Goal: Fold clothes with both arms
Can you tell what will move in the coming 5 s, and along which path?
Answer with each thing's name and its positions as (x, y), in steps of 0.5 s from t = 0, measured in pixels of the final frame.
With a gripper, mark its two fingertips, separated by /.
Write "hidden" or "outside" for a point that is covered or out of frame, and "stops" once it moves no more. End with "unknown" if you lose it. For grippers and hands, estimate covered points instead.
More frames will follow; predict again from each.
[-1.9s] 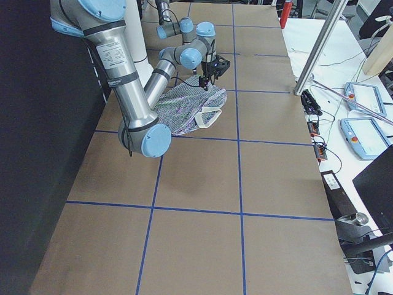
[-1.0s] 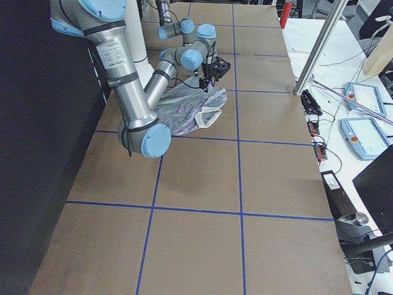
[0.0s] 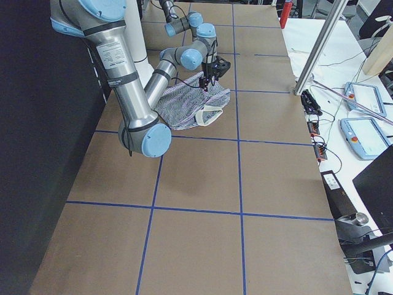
striped shirt: (192, 103) (202, 98) (212, 93) (219, 90) stops
robot's left gripper: (208, 69)/(208, 69) (235, 67)/(235, 67) (255, 67)/(256, 69) (247, 54)/(248, 56) (242, 49)/(242, 50) stops
robot's right gripper: (216, 81)/(207, 91) (217, 81)/(207, 91) (220, 80)/(211, 91) (238, 86)/(231, 96) (246, 87)/(244, 97) (238, 90)/(238, 98) (235, 94)/(236, 103) (237, 104)/(239, 114) (236, 97)/(235, 107) (214, 84)/(207, 94) (194, 89)/(186, 98)

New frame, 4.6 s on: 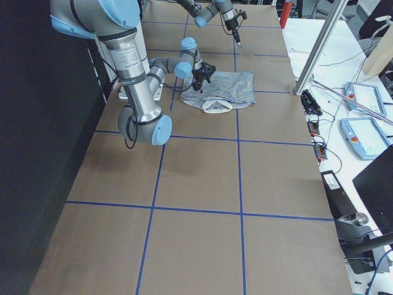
robot's left gripper: (240, 47)/(240, 49) (240, 47)/(241, 48) (240, 47)/(241, 48) (240, 47)/(241, 48) (240, 47)/(241, 48) (239, 47)/(240, 48) (216, 55)/(218, 55) (192, 66)/(195, 67) (187, 69)/(189, 71) (185, 70)/(187, 72) (185, 71)/(186, 72)
robot's right gripper: (208, 84)/(201, 93) (192, 92)/(184, 100) (187, 95)/(180, 102) (185, 98)/(181, 102) (184, 100)/(183, 100) (183, 97)/(183, 97) stops

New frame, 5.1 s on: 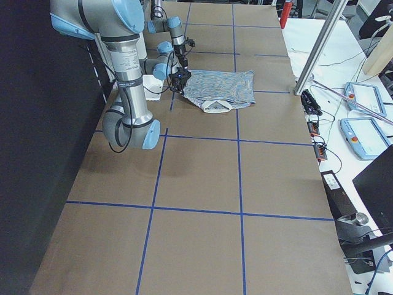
robot's left gripper: (185, 71)/(186, 73) (185, 71)/(187, 73) (186, 70)/(186, 70) (182, 58)/(182, 58) (196, 55)/(196, 55) (221, 58)/(221, 58) (237, 65)/(237, 65) (246, 59)/(247, 61) (233, 67)/(233, 67) (219, 76)/(219, 76) (224, 82)/(224, 82)
robot's right gripper: (183, 95)/(183, 95) (183, 95)/(183, 95) (183, 94)/(183, 95) (178, 88)/(178, 88) (196, 80)/(196, 80) (225, 85)/(225, 85) (244, 94)/(243, 95) (260, 92)/(252, 101) (260, 93)/(252, 103) (257, 94)/(251, 105) (256, 96)/(249, 107)

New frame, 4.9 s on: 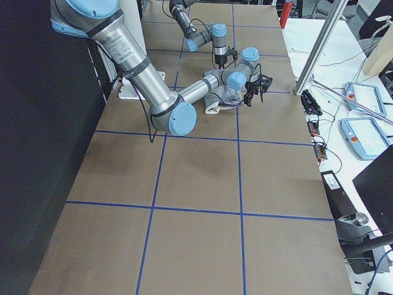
robot's left gripper: (222, 82)/(222, 82) (239, 78)/(239, 78) (253, 66)/(253, 66) (254, 39)/(254, 39) (254, 12)/(254, 12) outside outside outside outside stops
robot's right gripper: (256, 95)/(249, 106) (254, 97)/(247, 108) (253, 98)/(247, 109) (261, 119)/(257, 133) (263, 152)/(264, 169) (251, 176)/(255, 196) (242, 180)/(245, 201) (234, 182)/(236, 203) (228, 181)/(230, 202) (226, 180)/(227, 201) (222, 184)/(224, 205)

